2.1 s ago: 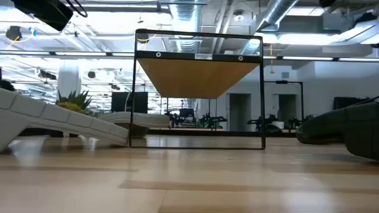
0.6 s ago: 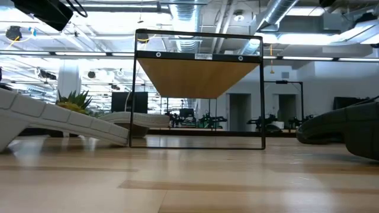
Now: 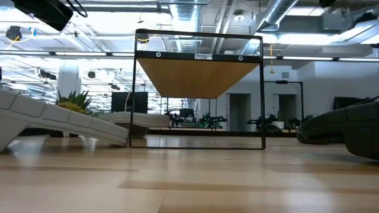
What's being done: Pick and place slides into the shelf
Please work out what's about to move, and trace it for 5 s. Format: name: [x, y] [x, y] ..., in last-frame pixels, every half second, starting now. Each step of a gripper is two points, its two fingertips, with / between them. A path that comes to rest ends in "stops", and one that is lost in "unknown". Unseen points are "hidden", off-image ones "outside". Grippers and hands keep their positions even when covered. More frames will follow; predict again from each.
robot's right gripper: outside outside outside outside outside [282, 2]/[282, 2] [296, 42]/[296, 42] [321, 71]/[321, 71] [348, 84]/[348, 84] [350, 84]/[350, 84] [347, 75]/[347, 75]

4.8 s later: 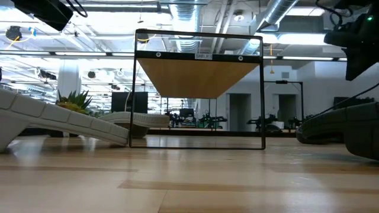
robot's right gripper: [349, 80]/[349, 80] [347, 69]/[347, 69] [352, 69]/[352, 69] [348, 83]/[348, 83] [339, 53]/[339, 53] [352, 22]/[352, 22] [340, 9]/[340, 9] outside outside outside outside

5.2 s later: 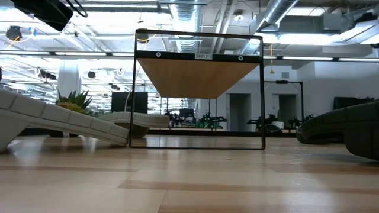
robot's right gripper: outside [289, 40]/[289, 40] [290, 62]/[290, 62] [294, 68]/[294, 68] [290, 71]/[290, 71] [308, 82]/[308, 82] [332, 87]/[332, 87] [333, 92]/[333, 92] [333, 87]/[333, 87] [344, 83]/[344, 83] [351, 94]/[353, 94]

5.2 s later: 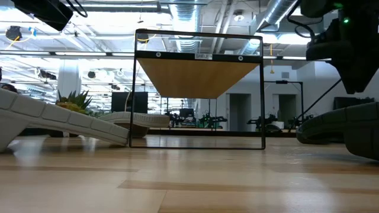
black slide sandal: [322, 130] [322, 130] [322, 130] [322, 130] [322, 130] [322, 130] [321, 130] [318, 131] [316, 131] [315, 131] [303, 127]
robot's right gripper: [352, 94]/[359, 92] [330, 84]/[346, 87] [329, 107]/[346, 114] [326, 115]/[344, 120] [329, 126]/[348, 129] [325, 134]/[344, 139] [320, 136]/[337, 142] [317, 136]/[335, 142] [317, 139]/[328, 143] [321, 140]/[321, 140] [310, 126]/[310, 126]

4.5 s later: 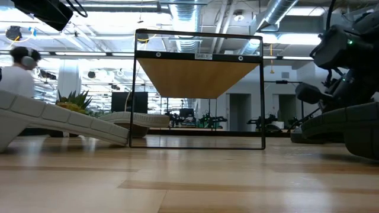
black slide sandal: [315, 131] [303, 127] [291, 120] [289, 101] [282, 75] [267, 60] [251, 56] [238, 53] [227, 43] [218, 46] [210, 53]
robot's right gripper: [321, 140]/[321, 140] [310, 126]/[310, 126] [300, 114]/[300, 114] [306, 97]/[306, 97] [302, 73]/[302, 73] [287, 52]/[287, 52] [269, 52]/[269, 52] [253, 52]/[253, 52] [245, 38]/[245, 38] [238, 36]/[238, 36] [224, 48]/[224, 47]

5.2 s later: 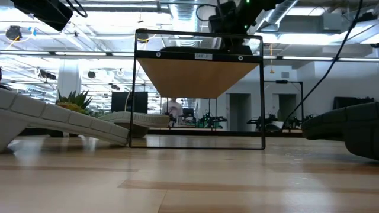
robot's right gripper: [221, 50]/[221, 50] [218, 51]/[218, 51] [216, 51]/[216, 51] [214, 57]/[214, 57] [212, 60]/[212, 60] [211, 61]/[211, 61] [212, 61]/[212, 61] [212, 62]/[212, 61] [213, 64]/[213, 63] stops

